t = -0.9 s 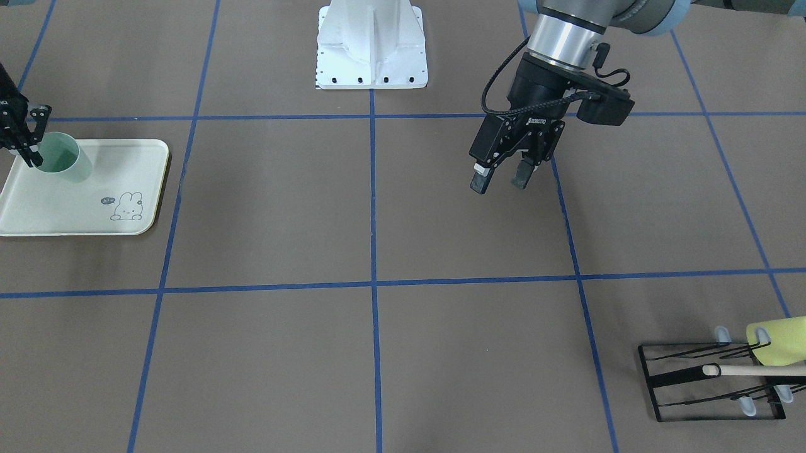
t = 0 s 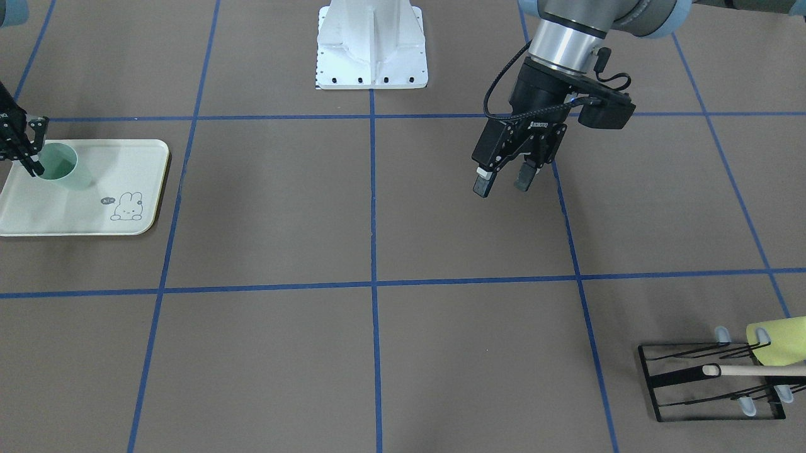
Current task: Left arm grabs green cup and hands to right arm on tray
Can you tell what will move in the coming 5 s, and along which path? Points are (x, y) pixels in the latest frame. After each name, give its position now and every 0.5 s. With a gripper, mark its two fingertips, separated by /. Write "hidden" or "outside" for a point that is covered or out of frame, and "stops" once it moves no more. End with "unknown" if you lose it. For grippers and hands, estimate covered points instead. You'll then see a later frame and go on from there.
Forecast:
robot's left gripper: (519, 190)/(482, 195) (521, 191)/(484, 197) (523, 192)/(486, 198) (527, 193)/(491, 199) (595, 210)/(553, 215) (708, 211)/(657, 217) (786, 198)/(735, 200) outside/(779, 186) outside/(797, 172) outside/(803, 166) outside
robot's right gripper: (41, 174)/(39, 175) (51, 175)/(44, 177) (66, 167)/(31, 179) (63, 150)/(13, 169) (5, 143)/outside outside outside outside outside outside outside

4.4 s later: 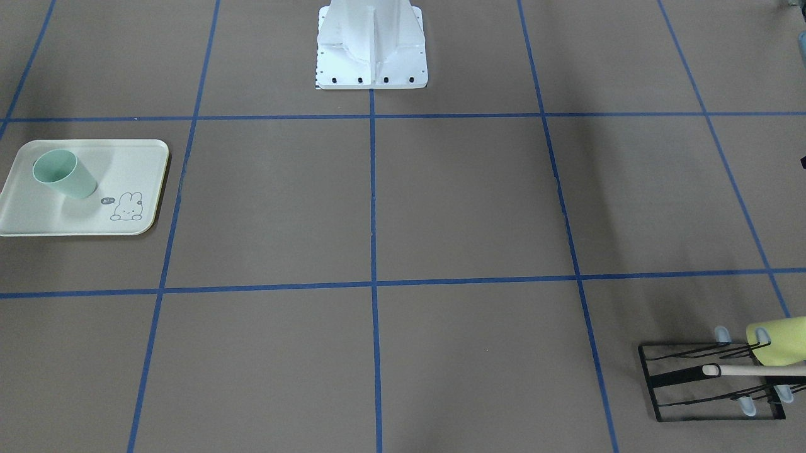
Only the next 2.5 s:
robot's left gripper: outside/(803, 166) outside outside outside stops

